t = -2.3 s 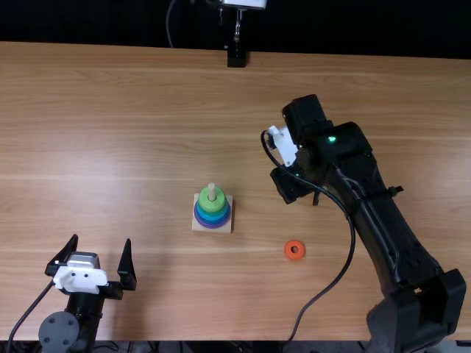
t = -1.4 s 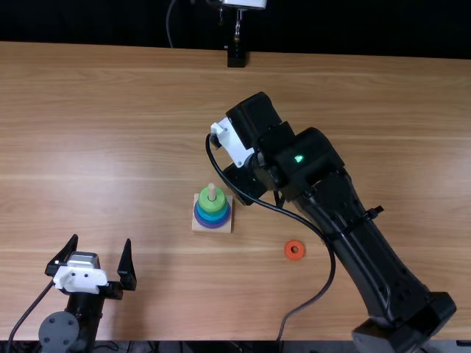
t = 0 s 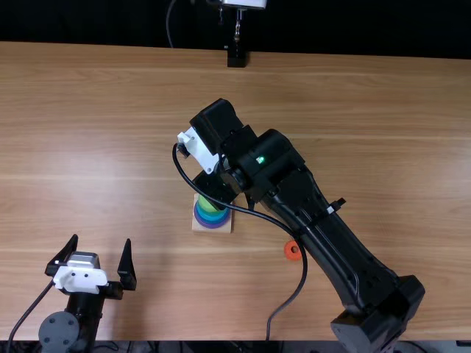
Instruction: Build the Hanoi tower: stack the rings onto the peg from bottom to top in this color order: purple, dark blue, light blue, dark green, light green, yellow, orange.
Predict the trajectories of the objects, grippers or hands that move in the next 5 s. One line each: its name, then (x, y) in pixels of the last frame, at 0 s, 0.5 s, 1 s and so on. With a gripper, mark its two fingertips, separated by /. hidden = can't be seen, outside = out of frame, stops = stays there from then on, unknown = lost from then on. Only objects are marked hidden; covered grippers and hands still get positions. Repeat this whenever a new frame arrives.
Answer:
robot's right gripper: (201, 190)/(219, 170) (197, 194)/(215, 174) (197, 195)/(214, 176) (197, 195)/(214, 176) (197, 196)/(214, 177) (200, 210)/(225, 181) (195, 181)/(229, 151) (218, 149)/(260, 126) (274, 201)/(315, 185) (273, 230)/(312, 214) (278, 248)/(317, 232)

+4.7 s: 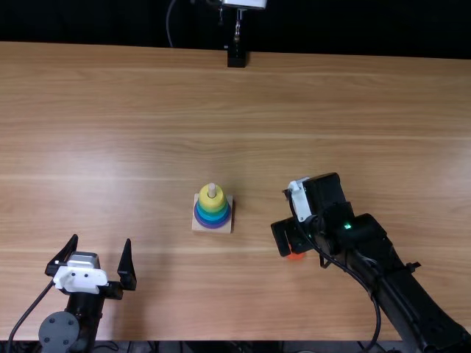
robot's right gripper: (274, 233)/(312, 217) (278, 249)/(317, 234) (273, 262)/(310, 245) (273, 257)/(310, 240) (280, 255)/(305, 243) (284, 253)/(301, 245) (282, 231)/(300, 223) (270, 196)/(290, 184) (227, 186)/(245, 170) (205, 188)/(221, 171) (202, 190)/(219, 173)

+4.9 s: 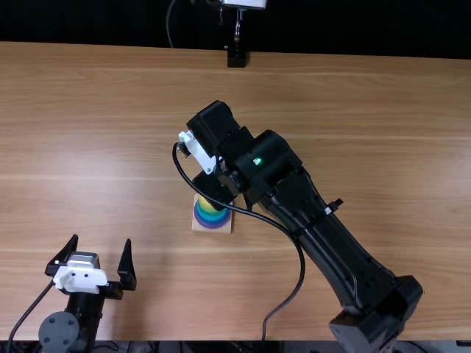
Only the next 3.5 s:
robot's right gripper: (203, 189)/(220, 173) (199, 193)/(215, 176) (196, 196)/(219, 172) (169, 170)/(202, 139) (265, 108)/(322, 84) (362, 199)/(421, 198) (359, 233)/(411, 237) (354, 237)/(405, 242)

